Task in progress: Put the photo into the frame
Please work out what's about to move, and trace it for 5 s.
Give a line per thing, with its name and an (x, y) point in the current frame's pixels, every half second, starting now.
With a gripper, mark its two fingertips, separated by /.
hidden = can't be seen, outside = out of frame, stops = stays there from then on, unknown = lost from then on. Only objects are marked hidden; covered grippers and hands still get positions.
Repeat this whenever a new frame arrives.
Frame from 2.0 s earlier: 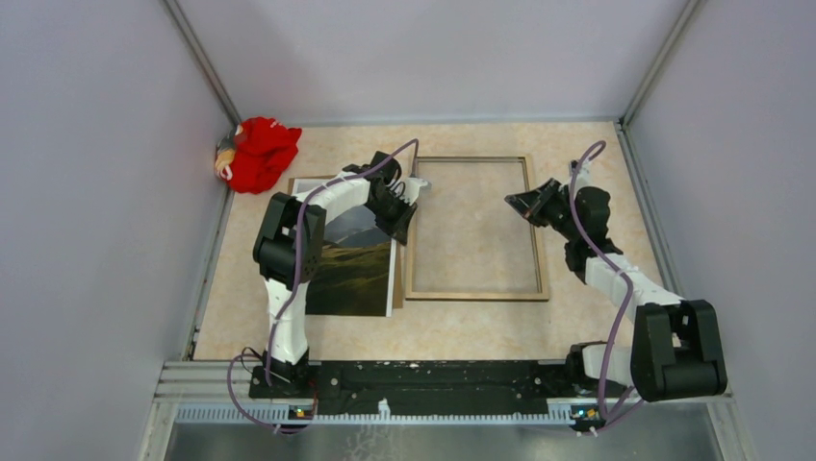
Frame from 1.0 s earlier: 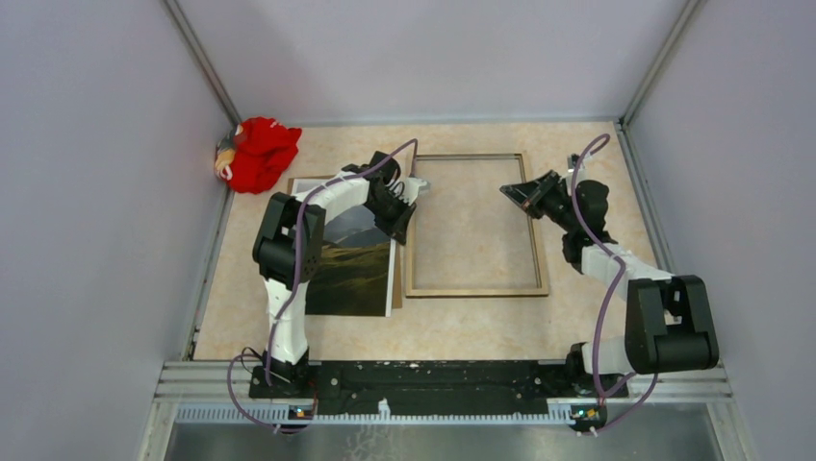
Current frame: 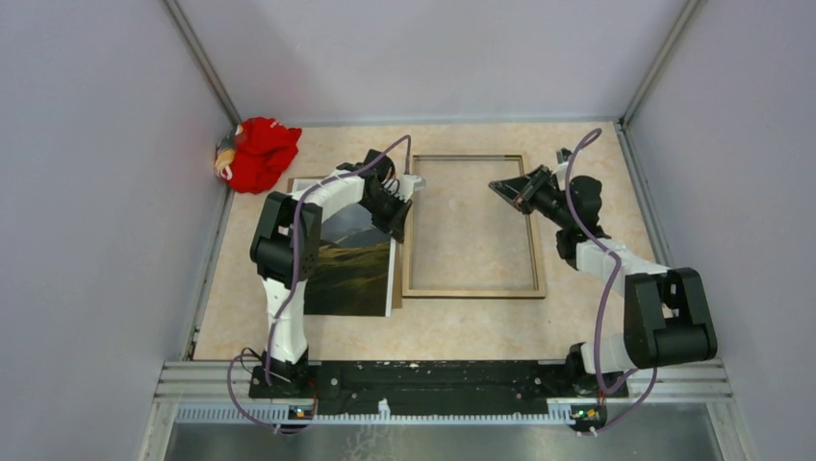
robot's right gripper: (490, 184)/(490, 184) (484, 181)/(484, 181) (479, 184)/(479, 184) (495, 189)/(495, 189) (500, 195)/(500, 195) (504, 202)/(504, 202) (501, 190)/(501, 190) (494, 191)/(494, 191) (498, 197)/(498, 197) stops

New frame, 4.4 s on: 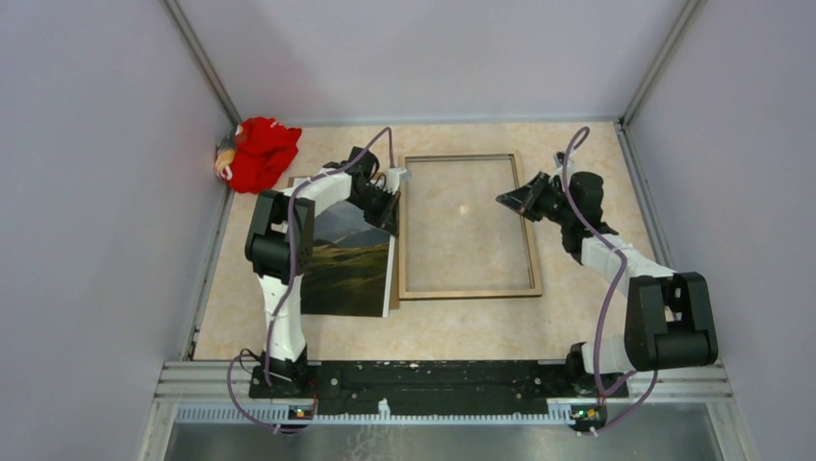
robot's right gripper: (498, 198)/(498, 198) (497, 197)/(497, 197) (497, 204)/(497, 204) (497, 200)/(497, 200) (496, 195)/(496, 195) (497, 197)/(497, 197) (487, 205)/(504, 213) (491, 215)/(515, 223) (495, 215)/(521, 224) (499, 213)/(526, 222) (500, 214)/(528, 223)

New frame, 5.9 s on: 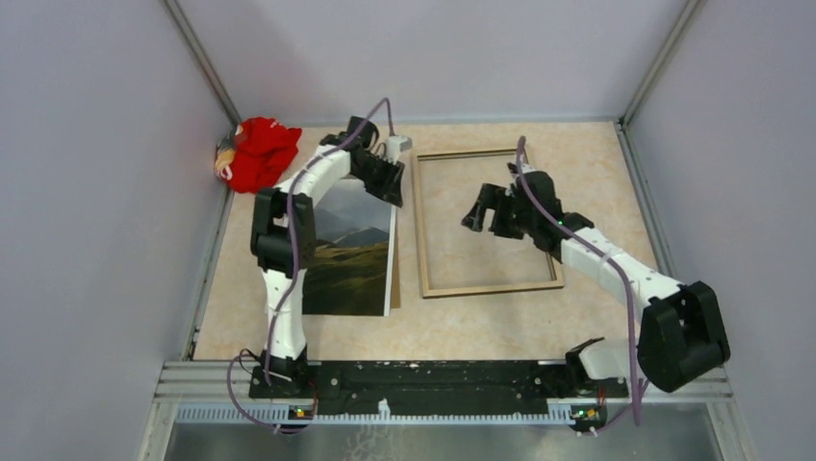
mountain landscape photo: (335, 246) (335, 246) (335, 246) (335, 245) (335, 245) (334, 245) (333, 245) (331, 245) (394, 228) (498, 201) (581, 186)
robot's left gripper: (395, 201)/(401, 205) (267, 209)/(280, 211) (265, 227)/(277, 229) (275, 236)/(285, 238) (281, 238)/(287, 239) (281, 237)/(286, 238) (281, 237)/(286, 238) (281, 236)/(285, 237) (270, 230)/(293, 236) (265, 215)/(294, 224) (271, 219)/(299, 228)
robot's right gripper: (464, 221)/(491, 226) (378, 208)/(402, 210) (378, 210)/(402, 213) (375, 205)/(399, 207) (372, 205)/(394, 207) (372, 206)/(393, 207) (365, 201)/(385, 201) (366, 203)/(377, 205) (382, 200)/(382, 200) (549, 114)/(549, 114) (552, 129)/(552, 129)

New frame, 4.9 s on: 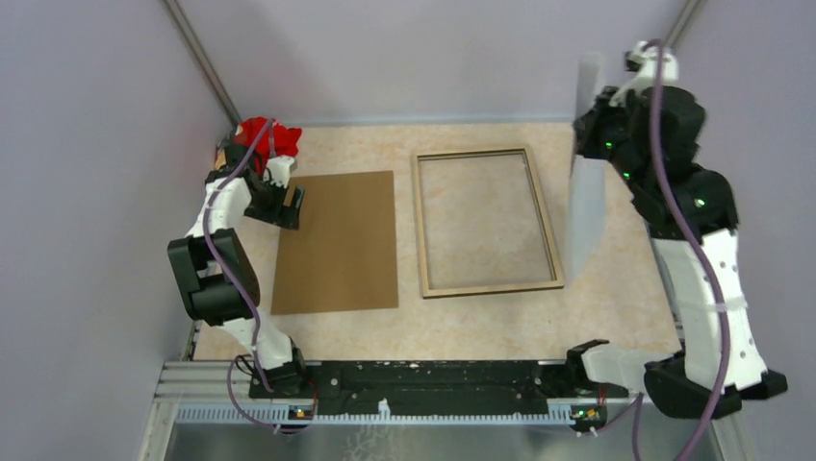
mountain landscape photo: (587, 178) (537, 219) (499, 229) (491, 223) (492, 216) (490, 221) (491, 223) (488, 223) stops
robot's right gripper: (574, 121)/(574, 121) (484, 179)/(484, 179) (466, 175)/(466, 175) (467, 169)/(467, 169) (465, 161)/(465, 161) (470, 168)/(470, 168) (478, 176)/(478, 176) (468, 179)/(469, 179) (441, 179)/(471, 183) (436, 177)/(470, 181) (415, 175)/(449, 179)

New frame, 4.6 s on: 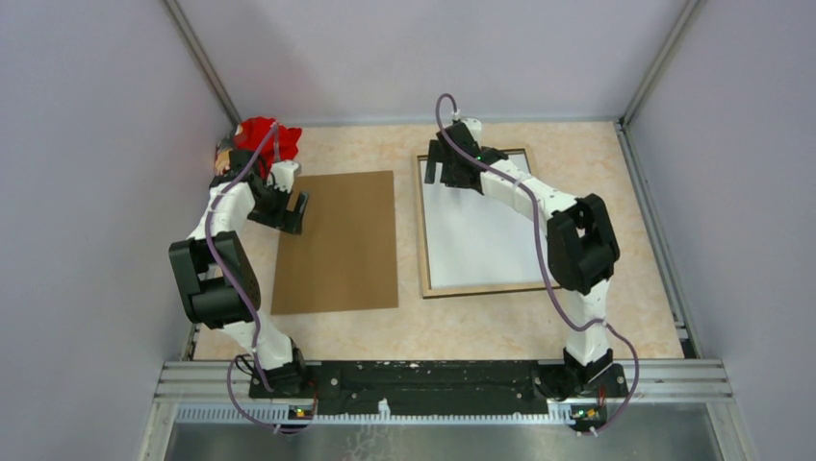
brown backing board: (337, 242) (337, 242) (337, 242) (338, 241) (338, 239) (328, 232) (323, 223) (336, 213) (352, 161) (357, 151) (345, 159)
robot's left gripper: (272, 222)/(301, 232) (253, 224)/(283, 232) (239, 242)/(263, 249) (255, 237)/(278, 244) (262, 236)/(282, 243) (261, 231)/(280, 239) (272, 229)/(292, 236) (273, 222)/(300, 235) (304, 184)/(319, 220) (326, 203)/(334, 239) (322, 190)/(326, 201)
robot's right gripper: (434, 177)/(468, 181) (395, 185)/(428, 188) (373, 221)/(405, 223) (369, 227)/(399, 232) (368, 221)/(395, 231) (354, 197)/(368, 208) (340, 208)/(348, 216) (370, 217)/(370, 218) (397, 145)/(397, 145) (396, 150)/(396, 150) (384, 156)/(384, 156)

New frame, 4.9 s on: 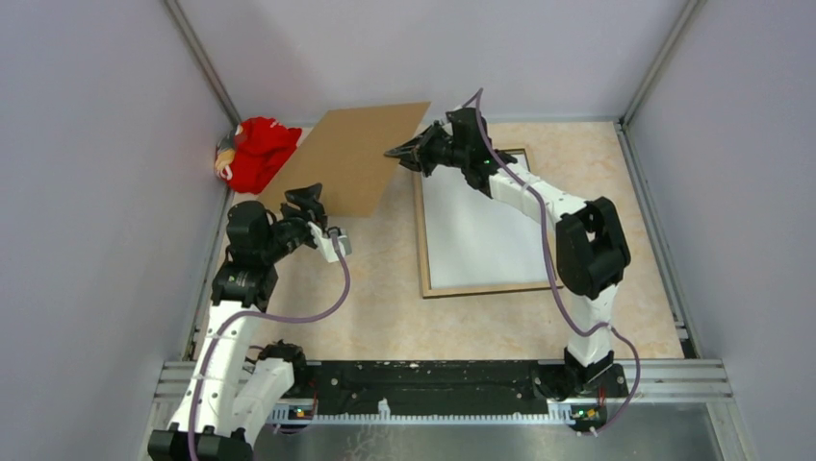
brown backing board: (347, 159) (338, 158) (340, 148) (349, 177) (355, 190) (336, 174) (371, 165) (415, 168) (459, 179) (497, 190) (494, 201)
robot's left gripper: (322, 185)/(328, 205) (320, 191)/(320, 191) (316, 177)/(316, 177) (326, 199)/(326, 199) (326, 207)/(326, 207) (310, 164)/(326, 209) (292, 125)/(322, 169) (288, 125)/(319, 165) (310, 158)/(335, 191) (318, 173)/(341, 204) (321, 179)/(344, 208)
robot's right gripper: (385, 155)/(385, 155) (383, 144)/(393, 156) (442, 175)/(460, 146) (422, 208)/(426, 173) (408, 200)/(408, 188) (400, 186)/(400, 186) (375, 144)/(375, 144) (433, 113)/(433, 113) (521, 148)/(521, 148) (533, 156)/(533, 156) (528, 167)/(528, 167)

